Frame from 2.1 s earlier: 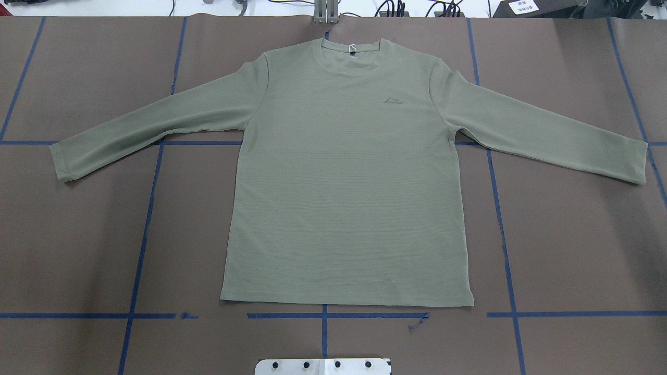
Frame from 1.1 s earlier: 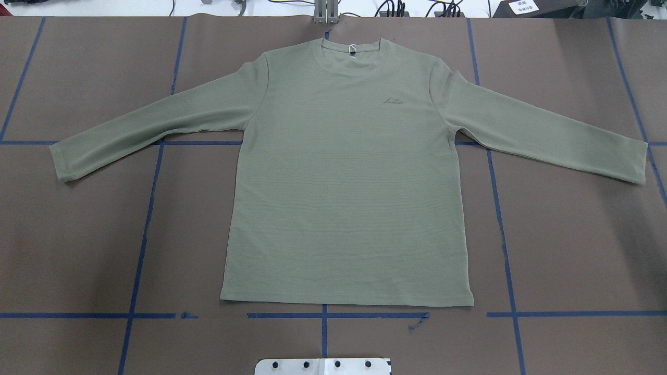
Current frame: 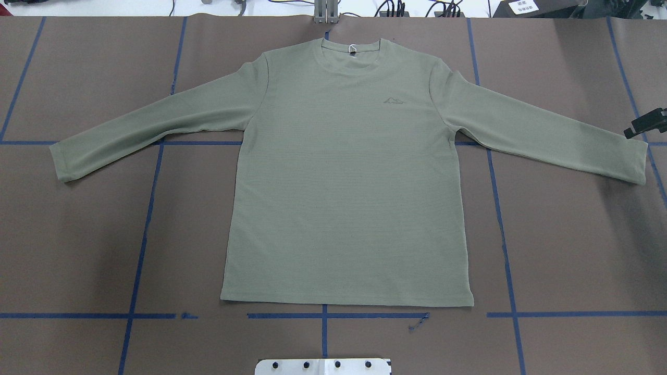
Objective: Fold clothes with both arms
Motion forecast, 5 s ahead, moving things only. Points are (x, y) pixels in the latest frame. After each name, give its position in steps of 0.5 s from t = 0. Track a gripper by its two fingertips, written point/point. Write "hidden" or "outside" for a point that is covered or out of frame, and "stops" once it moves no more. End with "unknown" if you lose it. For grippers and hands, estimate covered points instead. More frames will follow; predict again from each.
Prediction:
green long-sleeve shirt: (349, 168) (349, 168) (349, 168) (349, 168) (349, 168) (349, 168) (349, 168) (347, 168) (340, 170) (333, 172) (327, 173)
robot's right gripper: (627, 136)/(658, 130) (626, 146)/(658, 140) (627, 153)/(659, 147) (626, 159)/(658, 153) (626, 160)/(652, 155) (636, 160)/(637, 159) (634, 156)/(635, 156) (601, 127)/(603, 126) (493, 82)/(494, 82) (370, 72)/(371, 73) (296, 113)/(297, 113)

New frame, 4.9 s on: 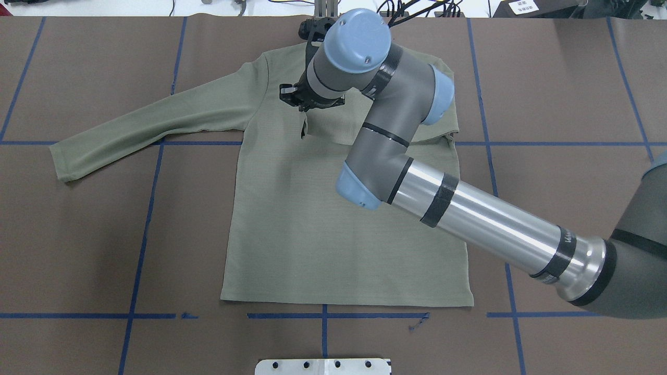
robot's left gripper: outside outside outside outside outside/(10, 125) (27, 158)/(64, 151) (38, 167)/(73, 159) (38, 166)/(74, 159) (40, 164)/(74, 159) (45, 168)/(79, 162) (55, 167)/(76, 163)
robot's right gripper: (303, 106)/(305, 106) (280, 115)/(281, 115) (240, 121)/(260, 122) (247, 120)/(286, 125) (337, 114)/(377, 120) (447, 106)/(487, 106) (508, 112)/(546, 108) (512, 112)/(551, 108) stops

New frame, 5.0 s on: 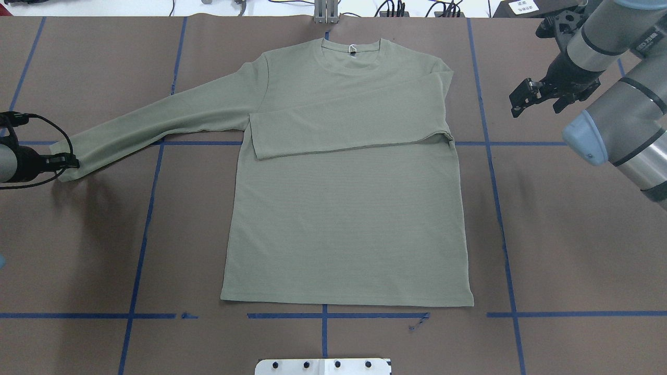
green long-sleeve shirt: (327, 173) (327, 173) (330, 173) (337, 173) (344, 175) (349, 178) stops
robot's left gripper: (55, 167)/(76, 163) (68, 163)/(70, 163) (86, 148)/(87, 148) (155, 98)/(157, 98) (258, 68)/(260, 67) (392, 98)/(393, 98) (425, 129)/(427, 128) (457, 162)/(474, 157) (426, 159)/(468, 147) (360, 143)/(401, 137) (274, 150)/(315, 151)
robot's right gripper: (514, 115)/(552, 110) (514, 114)/(552, 110) (525, 117)/(564, 113) (564, 133)/(604, 131) (596, 146)/(636, 147) (608, 146)/(648, 148) (609, 146)/(649, 148) (609, 147)/(649, 149) (604, 142)/(645, 146) (559, 155)/(598, 161) (503, 209)/(544, 216)

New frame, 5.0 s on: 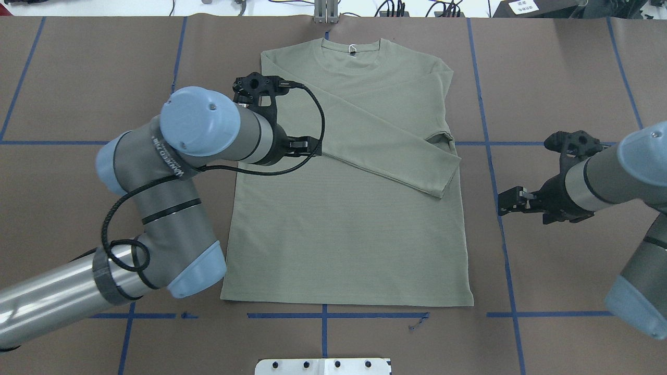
robot's left gripper: (271, 151)/(312, 152) (222, 169)/(263, 176) (219, 171)/(260, 178) (219, 171)/(260, 178) (219, 171)/(260, 178) (219, 171)/(260, 178) (218, 172)/(259, 179) (223, 211)/(263, 213) (224, 281)/(265, 276) (218, 291)/(259, 285) (216, 288)/(254, 283)
robot's right gripper: (501, 212)/(541, 219) (461, 272)/(502, 279) (455, 294)/(496, 298) (454, 299)/(493, 302) (455, 300)/(487, 303) (462, 301)/(479, 303) (468, 301)/(470, 301) (463, 294)/(464, 294) (461, 289)/(463, 289) stops

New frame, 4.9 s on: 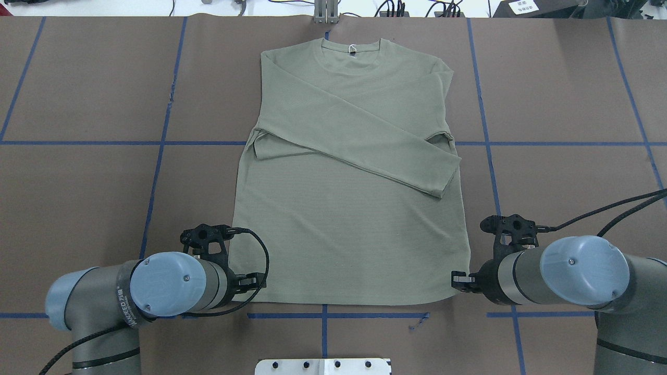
green long-sleeve shirt: (349, 178) (349, 178) (349, 178) (349, 178) (344, 189) (338, 213) (332, 240) (331, 221) (330, 196) (330, 170) (329, 162)
robot's left gripper: (216, 289)/(255, 283) (215, 288)/(251, 283) (222, 287)/(241, 285) (230, 288)/(231, 288) (218, 306)/(219, 306) (198, 366)/(199, 366) (197, 352)/(198, 352) (205, 227)/(207, 228) (201, 145)/(203, 145) (214, 118)/(215, 119) (215, 108)/(216, 108)
robot's right gripper: (463, 286)/(464, 286) (463, 285)/(465, 285) (463, 284)/(464, 284) (464, 282)/(465, 282) (465, 294)/(466, 294) (476, 349)/(478, 349) (475, 324)/(476, 324) (459, 206)/(460, 207) (434, 135)/(435, 136) (432, 102)/(433, 102) (431, 98)/(432, 98)

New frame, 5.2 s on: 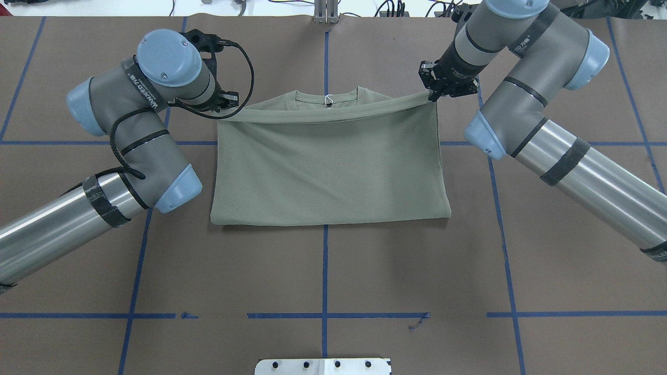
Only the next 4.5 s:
green long-sleeve shirt: (329, 160) (330, 159) (330, 160) (330, 160) (330, 160) (330, 160) (330, 160) (338, 169) (350, 183) (402, 247)
robot's left gripper: (215, 106)/(216, 106) (221, 103)/(222, 103) (220, 102)/(227, 103) (204, 99)/(242, 100) (201, 96)/(241, 97) (199, 99)/(239, 99) (199, 99)/(239, 100) (199, 99)/(239, 100) (199, 98)/(239, 99) (196, 106)/(236, 106)
robot's right gripper: (431, 97)/(432, 98) (430, 96)/(431, 96) (428, 98)/(435, 100) (415, 103)/(445, 112) (414, 168)/(451, 177) (425, 196)/(461, 203) (434, 204)/(453, 208) (440, 210)/(440, 210) (451, 254)/(452, 254) (485, 362)/(485, 362)

